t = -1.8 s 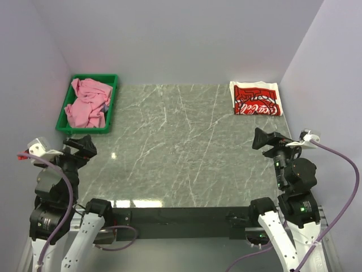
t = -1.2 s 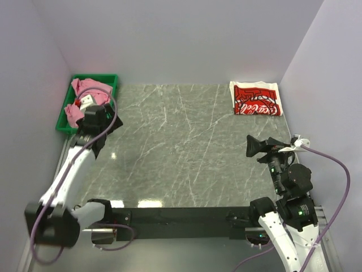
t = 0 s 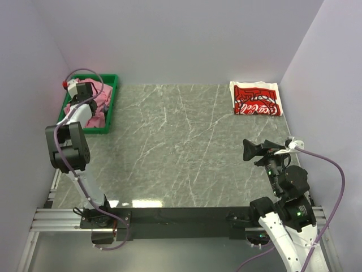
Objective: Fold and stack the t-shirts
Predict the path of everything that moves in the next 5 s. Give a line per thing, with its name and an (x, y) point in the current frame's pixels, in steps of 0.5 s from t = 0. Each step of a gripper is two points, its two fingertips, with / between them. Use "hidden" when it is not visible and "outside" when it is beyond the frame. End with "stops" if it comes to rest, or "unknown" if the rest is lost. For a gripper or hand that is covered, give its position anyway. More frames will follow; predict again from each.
pink t-shirt: (88, 104) (117, 92) (205, 148) (184, 165) (184, 165) (184, 165) (184, 165) (184, 165) (185, 165) (177, 145) (170, 115)
robot's left gripper: (86, 110)/(86, 110) (131, 62)/(131, 62) (156, 107)/(156, 107) (127, 139)/(143, 133) (135, 162)/(151, 157) (157, 165)/(172, 164) (166, 170)/(178, 171) (168, 171)/(173, 171) (147, 152)/(147, 152) (99, 124)/(99, 124) (89, 68)/(89, 68)
robot's right gripper: (245, 138)/(264, 139) (245, 133)/(265, 134) (234, 131)/(252, 130) (222, 154)/(236, 156) (216, 177)/(227, 179) (215, 183)/(226, 184) (215, 183)/(225, 184) (216, 184)/(223, 185) (223, 178)/(223, 178) (246, 138)/(246, 138) (256, 88)/(256, 88)

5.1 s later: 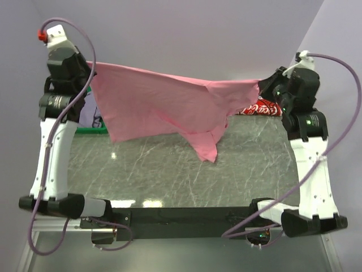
pink t-shirt: (167, 106) (170, 110) (171, 148) (182, 154) (183, 145) stops
robot's left gripper: (83, 62)/(83, 62) (18, 79)/(18, 79) (59, 79)/(59, 79) (114, 110)/(114, 110) (118, 107)/(118, 107) (120, 110)/(120, 110) stops
robot's right gripper: (261, 82)/(261, 82) (311, 93)/(311, 93) (294, 84)/(294, 84) (240, 98)/(240, 98) (233, 97)/(233, 97) (227, 92)/(235, 96) (229, 96)/(235, 99) (230, 102)/(235, 107) (229, 100)/(233, 104) (229, 97)/(232, 101) (228, 97)/(232, 100)

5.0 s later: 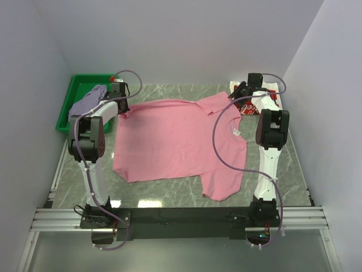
robot's left gripper: (122, 110)/(122, 110) (121, 109)/(121, 109) (117, 98)/(117, 98) (116, 98)/(116, 98) (115, 102)/(115, 102) (117, 115)/(117, 115) (115, 114)/(115, 114) (117, 124)/(117, 124) (110, 118)/(126, 118) (116, 121)/(128, 118) (117, 124)/(128, 121)
robot's right gripper: (228, 97)/(232, 101) (230, 102)/(230, 102) (235, 89)/(235, 89) (238, 87)/(238, 87) (242, 96)/(242, 96) (239, 118)/(239, 118) (240, 117)/(240, 117) (240, 129)/(240, 129) (238, 114)/(246, 121) (230, 102)/(236, 106) (226, 104)/(230, 107)

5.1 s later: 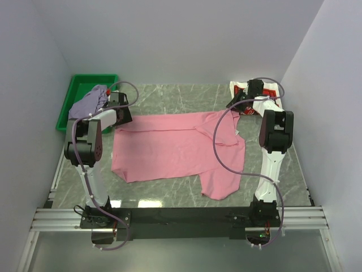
robot's left gripper: (117, 124)/(128, 121) (116, 124)/(126, 121) (112, 119)/(127, 113) (117, 128)/(132, 120) (106, 134)/(123, 128) (106, 137)/(122, 131) stops
robot's right gripper: (227, 107)/(228, 108) (236, 110)/(236, 110) (234, 100)/(240, 106) (206, 126)/(212, 126) (211, 135)/(216, 134) (214, 137)/(219, 135) (221, 125)/(227, 124) (209, 130)/(212, 129) (210, 138)/(214, 136) (211, 135)/(215, 133) (213, 134)/(213, 134)

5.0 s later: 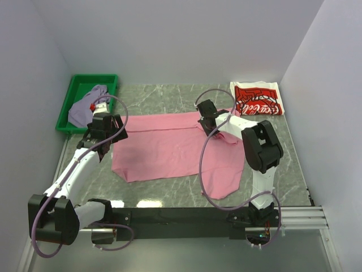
robot's left gripper: (106, 137)/(123, 132) (107, 137)/(124, 132) (108, 137)/(125, 132) (110, 134)/(127, 129) (119, 124)/(133, 119) (118, 123)/(131, 117) (118, 122)/(132, 114) (118, 117)/(133, 108) (109, 170)/(122, 161) (116, 167)/(117, 166) (113, 163)/(113, 163)
robot's right gripper: (213, 134)/(213, 134) (211, 134)/(211, 134) (204, 140)/(209, 138) (230, 118)/(236, 120) (231, 109)/(235, 113) (231, 109)/(231, 109) (233, 108)/(236, 112) (228, 112)/(239, 118) (230, 145)/(241, 151) (235, 151)/(246, 157) (238, 161)/(246, 166)

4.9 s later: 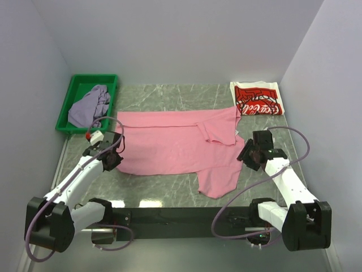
pink t-shirt: (182, 146) (183, 146) (183, 145) (182, 141) (182, 134) (182, 132) (182, 131) (182, 131) (182, 131) (182, 131) (179, 129)
robot's left gripper: (114, 164)/(114, 164) (112, 162)/(112, 162) (111, 161)/(111, 161) (107, 156)/(107, 156) (111, 140)/(111, 140) (113, 137)/(113, 137) (113, 135)/(113, 135) (108, 131)/(118, 124) (107, 122)/(124, 112) (106, 141)/(124, 133) (107, 141)/(124, 133)
robot's right gripper: (239, 159)/(247, 165) (236, 169)/(244, 174) (238, 169)/(238, 169) (242, 153)/(242, 153) (240, 138)/(240, 138) (239, 133)/(239, 133) (240, 133)/(240, 133) (239, 127)/(245, 131) (226, 156)/(233, 161) (220, 160)/(222, 161) (217, 125)/(217, 125)

